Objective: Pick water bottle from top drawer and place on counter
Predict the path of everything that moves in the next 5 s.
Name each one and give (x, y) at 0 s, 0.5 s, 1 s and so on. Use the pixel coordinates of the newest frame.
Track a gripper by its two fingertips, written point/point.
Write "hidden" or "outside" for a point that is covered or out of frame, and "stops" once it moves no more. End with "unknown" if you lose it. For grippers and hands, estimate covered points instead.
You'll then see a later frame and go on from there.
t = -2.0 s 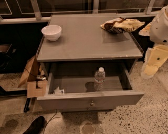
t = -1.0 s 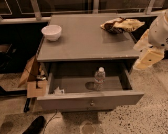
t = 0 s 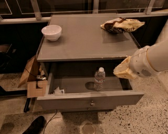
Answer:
robot gripper with yellow fingers: (113, 73)/(114, 70) (106, 76)/(107, 73) (107, 75)/(108, 72) (108, 77)/(109, 74) (109, 78)/(111, 75) (106, 87)/(114, 69) (103, 94)/(117, 65) (99, 93)/(113, 66) (96, 91)/(109, 66) (94, 89)/(106, 66) (92, 86)/(103, 66)

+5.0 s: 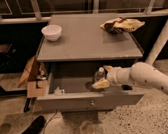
clear plastic water bottle: (99, 80) (99, 80) (99, 80) (100, 74) (99, 65) (98, 58) (98, 51) (97, 41) (95, 37) (95, 36) (94, 35)
robot gripper with yellow fingers: (92, 86)/(103, 66) (94, 83)/(102, 69) (95, 80)/(100, 71) (95, 74)/(99, 65) (93, 64)/(97, 55) (92, 57)/(96, 48) (92, 49)/(96, 41) (89, 39)/(94, 31) (88, 35)/(93, 28) (88, 35)/(93, 27) (88, 34)/(93, 27)

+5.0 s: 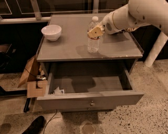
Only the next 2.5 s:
robot gripper with yellow fingers: (88, 34)/(93, 27) (88, 34)/(93, 27) (88, 35)/(93, 28) (88, 35)/(93, 28) (88, 36)/(93, 28) (85, 40)/(95, 25)

